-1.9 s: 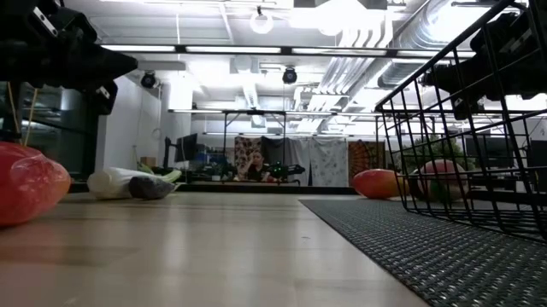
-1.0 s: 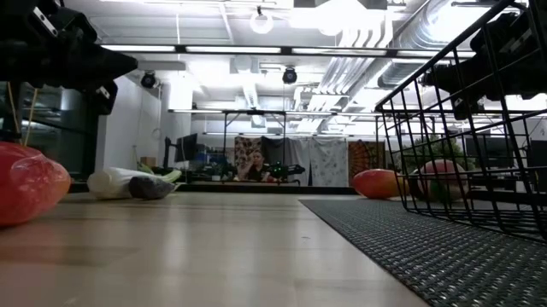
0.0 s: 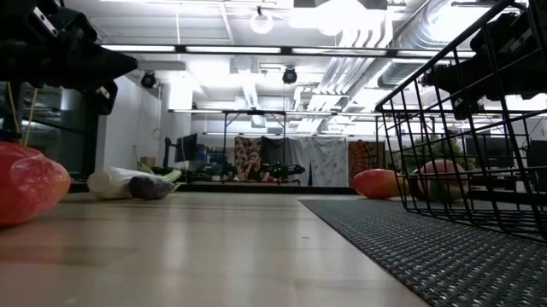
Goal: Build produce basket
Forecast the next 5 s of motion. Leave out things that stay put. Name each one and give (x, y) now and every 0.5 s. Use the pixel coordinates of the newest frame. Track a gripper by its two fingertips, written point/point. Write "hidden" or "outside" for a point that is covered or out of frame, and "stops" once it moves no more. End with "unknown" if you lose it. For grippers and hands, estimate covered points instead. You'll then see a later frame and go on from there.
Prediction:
pink peach: (442, 181) (442, 181) (442, 181) (442, 181) (442, 181) (442, 181) (442, 181) (443, 181) (443, 181) (439, 151) (396, 72)
robot's right gripper: (425, 82)/(425, 82) (425, 82)/(425, 82) (425, 82)/(425, 82) (427, 36)/(427, 36) (412, 24)/(412, 35) (402, 87)/(430, 103) (428, 152)/(468, 151) (427, 180)/(468, 178) (427, 182)/(466, 179) (423, 153)/(448, 151) (393, 60)/(404, 82)

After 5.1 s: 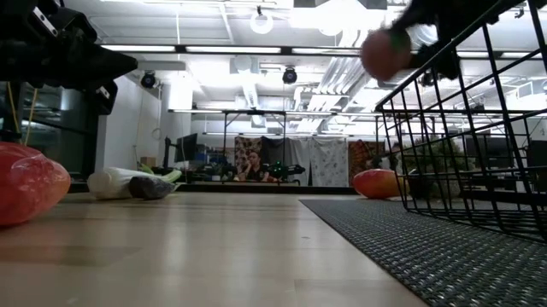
pink peach: (385, 54) (370, 10) (369, 3) hidden hidden hidden hidden hidden hidden hidden hidden
robot's left gripper: (141, 69)/(141, 68) (137, 11)/(137, 11) outside (196, 2)/outside stops
robot's right gripper: (380, 38)/(388, 67) outside/(369, 26) outside/(368, 15) outside/(368, 14) outside outside outside outside outside outside/(511, 85) outside/(362, 34)

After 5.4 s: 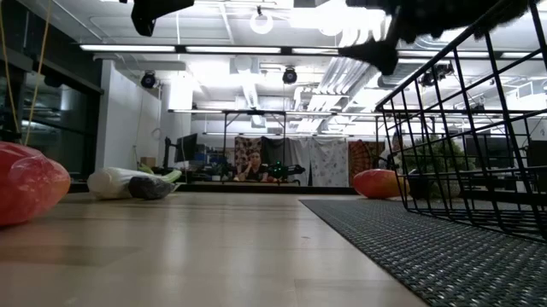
white and green celery: (131, 182) (131, 182) (131, 182) (131, 182) (131, 182) (131, 182) (131, 182) (129, 165) (126, 142) (188, 25) (248, 13)
robot's left gripper: (195, 3)/outside (195, 5)/outside (195, 8)/outside (136, 119)/(156, 107) (111, 161)/(145, 157) (119, 179)/(154, 178) (111, 192)/(147, 193) (116, 189)/(135, 191) (130, 148)/(142, 146) (200, 34)/(206, 24) (267, 18)/(271, 5)
robot's right gripper: (344, 7)/(338, 52) outside/(338, 36) outside/(335, 28) outside/(336, 44) (337, 7)/(337, 49) (337, 7)/(337, 50) (337, 8)/(337, 50) (338, 12)/(338, 54) (338, 11)/(338, 53) outside/(334, 36) outside/(310, 21)

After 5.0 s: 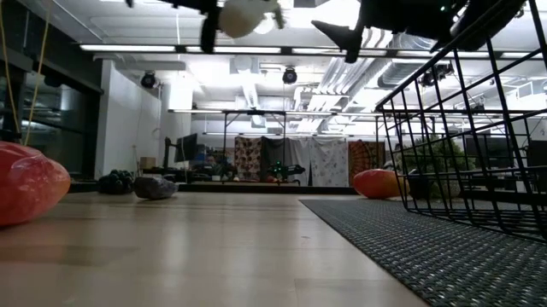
white and green celery: (248, 13) (259, 11) (271, 9) (291, 8) (371, 9) (475, 6) (495, 25) (493, 56) (491, 87) (488, 101) (484, 106)
robot's left gripper: (267, 18)/(271, 5) (298, 20)/(303, 6) (299, 19)/(303, 4) (299, 20)/outside outside outside outside stops
robot's right gripper: outside/(310, 21) outside/(279, 14) outside outside outside outside (408, 46)/(409, 51) (417, 96)/(419, 102) (417, 123)/(420, 129) (425, 112)/(434, 133) (451, 89)/(465, 128)

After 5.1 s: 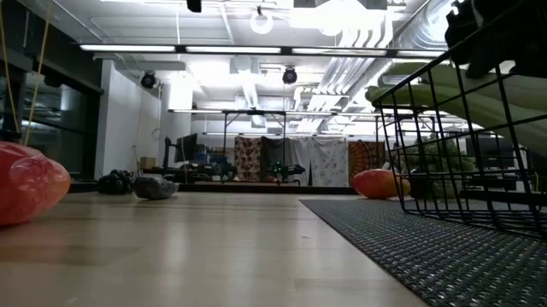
dark avocado: (155, 188) (155, 188) (155, 188) (155, 188) (155, 188) (155, 188) (155, 188) (155, 188) (155, 188) (170, 160) (208, 91)
robot's left gripper: outside outside outside outside outside (233, 11)/outside (201, 86)/(219, 68) (162, 133)/(192, 124) (146, 180)/(181, 180) (153, 195)/(178, 196) (212, 112)/(219, 108)
robot's right gripper: (464, 84)/(478, 123) outside/(471, 27) outside/(395, 19) outside/(351, 13) outside/(345, 5) (343, 8)/(343, 24) (343, 27)/(346, 41) (344, 36)/(348, 51) (345, 40)/(348, 54) (345, 41)/(349, 55) (344, 30)/(346, 46)

